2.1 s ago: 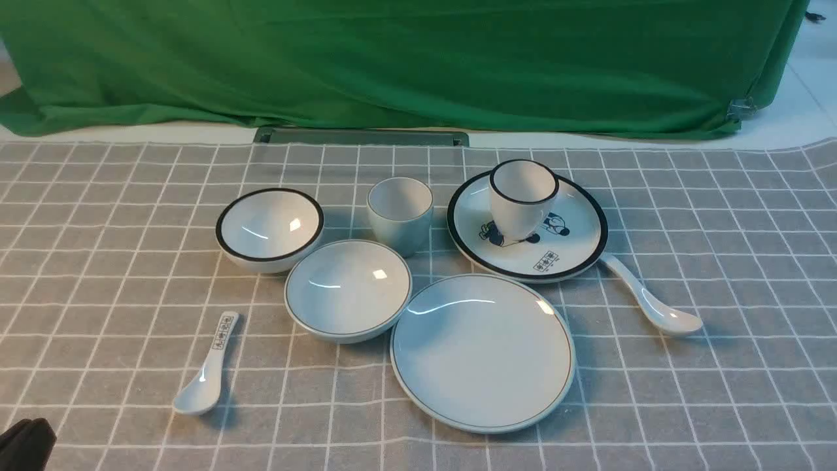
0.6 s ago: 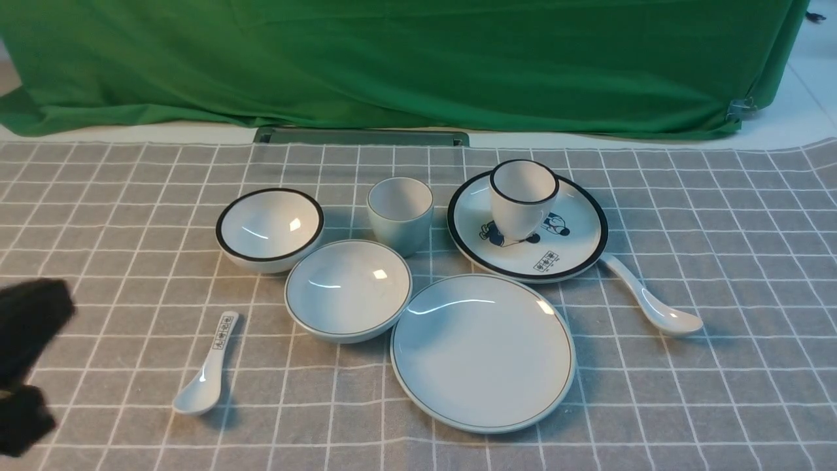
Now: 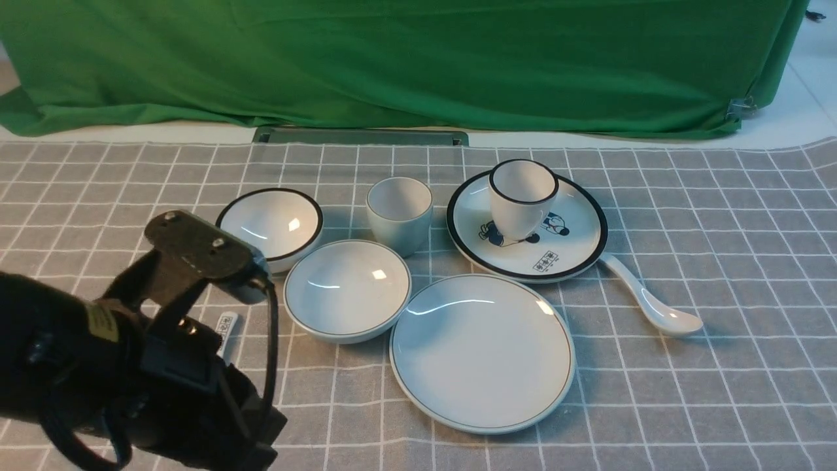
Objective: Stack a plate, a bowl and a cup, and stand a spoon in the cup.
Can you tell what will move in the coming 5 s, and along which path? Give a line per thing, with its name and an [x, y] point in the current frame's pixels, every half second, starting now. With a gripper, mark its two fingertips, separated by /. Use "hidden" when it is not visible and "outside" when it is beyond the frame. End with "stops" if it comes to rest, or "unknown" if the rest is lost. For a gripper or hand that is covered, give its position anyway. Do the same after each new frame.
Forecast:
white bowl with thin rim line: [348, 290] [348, 290] [348, 290] [348, 290] [364, 289] [481, 334] [487, 338] stops
robot's left gripper: [263, 423]/[265, 424] [327, 363]/[329, 368] [331, 311]/[341, 358] [343, 329]/[344, 352] [374, 349]/[374, 353] [469, 399]/[468, 403] [490, 370]/[488, 401] [476, 251]/[492, 280] [291, 314]/[292, 315] [235, 349]/[236, 351] [366, 264]/[367, 266]
robot's right gripper: outside outside [821, 435]/[835, 419] [816, 450]/[830, 434] [811, 455]/[824, 438] [810, 450]/[823, 432] [808, 458]/[827, 437] [723, 348]/[766, 320] [642, 294]/[672, 284] [633, 266]/[661, 257] [703, 249]/[716, 242]

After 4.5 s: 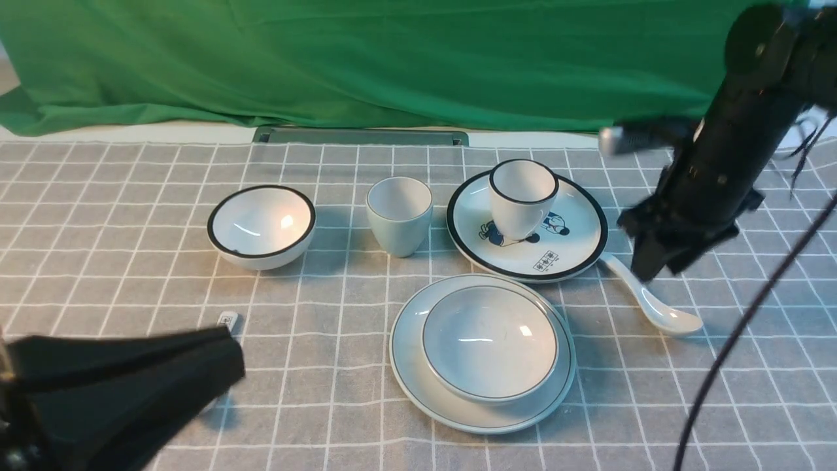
plain white cup: [400, 216] [400, 216] [400, 216] [407, 216] [440, 214] [473, 212] hidden hidden [492, 306] [492, 311] [493, 316]
robot's left gripper: [235, 349]/[236, 351] [366, 264]/[367, 266] [400, 187]/[404, 194] [401, 195]/[413, 231] [401, 243]/[402, 246] [488, 268]/[489, 272] [497, 337]/[497, 340] [496, 352]/[496, 356] [497, 319]/[498, 360] [478, 202]/[487, 223] [322, 254]/[322, 255]
robot's right gripper: [633, 266]/[661, 257] [703, 249]/[716, 242] [768, 334]/[781, 320] [766, 400]/[778, 386] [765, 419]/[778, 405] outside outside outside [835, 391]/outside [712, 311]/[742, 296] [633, 266]/[656, 256]

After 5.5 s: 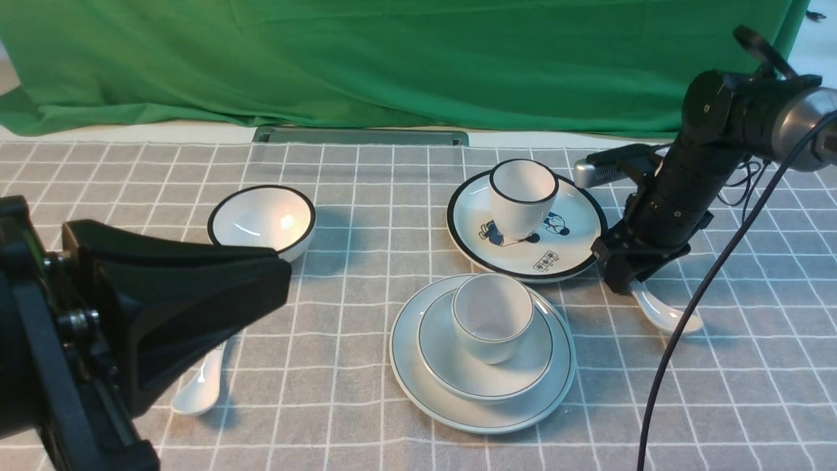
plain white spoon: [658, 298] [681, 294] [575, 235] [489, 227] [468, 267] [458, 290] [458, 298] [461, 298] stops
robot's left gripper: [272, 273]/[273, 274] [270, 284]/[271, 285] [268, 308]/[269, 309] [268, 305]/[269, 306] [268, 306]/[269, 308] [268, 310]/[269, 311] [258, 306]/[259, 307] [196, 359]/[197, 360] [234, 455]/[235, 456] stops
robot's right gripper: [605, 281]/[626, 272] [632, 272]/[643, 267] [544, 176]/[561, 168] [455, 183]/[473, 173] [449, 233]/[466, 225] [454, 249]/[485, 230] [478, 215]/[509, 194] [632, 401]/[634, 399] [642, 405]/[645, 401] outside outside

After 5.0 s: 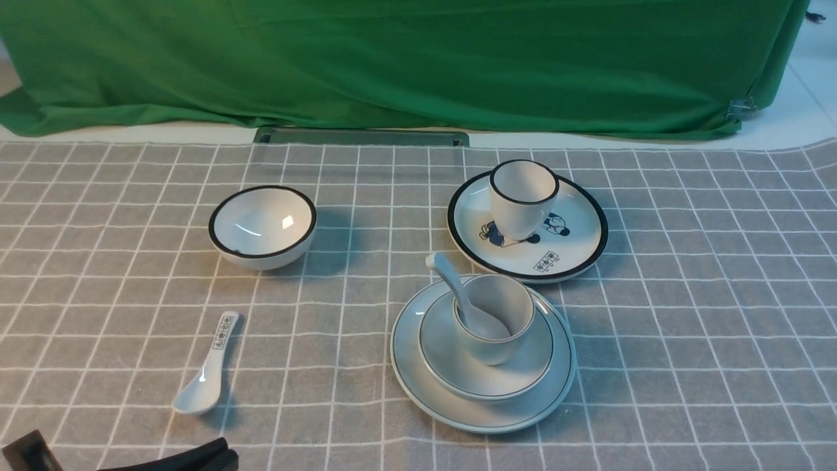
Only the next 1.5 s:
robot's left gripper: [235, 459]/[236, 461] [235, 459]/[236, 461] [202, 414]/[203, 415] [28, 420]/[30, 420]

